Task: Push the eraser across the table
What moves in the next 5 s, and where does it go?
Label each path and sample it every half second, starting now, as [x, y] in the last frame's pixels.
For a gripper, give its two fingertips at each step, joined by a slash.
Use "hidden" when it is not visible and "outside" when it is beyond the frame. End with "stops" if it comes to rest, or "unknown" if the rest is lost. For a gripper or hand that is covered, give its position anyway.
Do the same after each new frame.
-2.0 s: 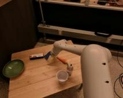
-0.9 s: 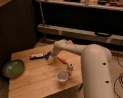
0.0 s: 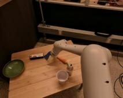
robot's right gripper: [48, 61]/[52, 53] [47, 55]/[50, 50] [43, 42]/[43, 41] [36, 39]/[36, 38] [36, 41]/[36, 41] [36, 46]/[36, 45] [36, 48]/[36, 48] [36, 51]/[36, 51] [36, 54]/[36, 53] [36, 56]/[36, 55] [36, 56]/[36, 55]

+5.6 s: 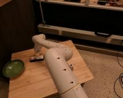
robot's right gripper: [36, 56]/[36, 55] [36, 58]/[36, 54] [36, 58]/[36, 53] [36, 58]/[36, 53] [36, 58]/[36, 53] [36, 56]/[36, 55] [34, 52]/[33, 51] [33, 49]/[32, 48] [35, 54]/[35, 54] [35, 56]/[35, 56] [35, 57]/[35, 56]

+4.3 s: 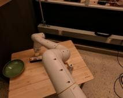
black eraser with white label: [37, 59] [37, 59] [37, 61] [37, 63] [37, 65] [37, 67] [37, 68] stops
robot's right gripper: [35, 56]/[35, 56] [35, 56]/[35, 56] [35, 58]/[35, 58] [35, 61]/[35, 60] [35, 62]/[35, 62] [35, 65]/[35, 65] [35, 66]/[35, 66] [35, 66]/[35, 66] [35, 67]/[35, 66] [34, 65]/[32, 57] [32, 60]/[30, 52]

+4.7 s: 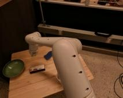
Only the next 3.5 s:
black eraser with white label: [37, 69] [37, 69] [37, 69] [37, 69] [37, 70] [38, 71] [38, 73] [38, 73]
robot's right gripper: [33, 63]/[31, 53] [32, 59]/[31, 54] [35, 62]/[35, 61] [35, 63]/[35, 63] [34, 67]/[34, 66] [34, 68]/[34, 67] [34, 70]/[34, 69] [35, 70]/[34, 69]

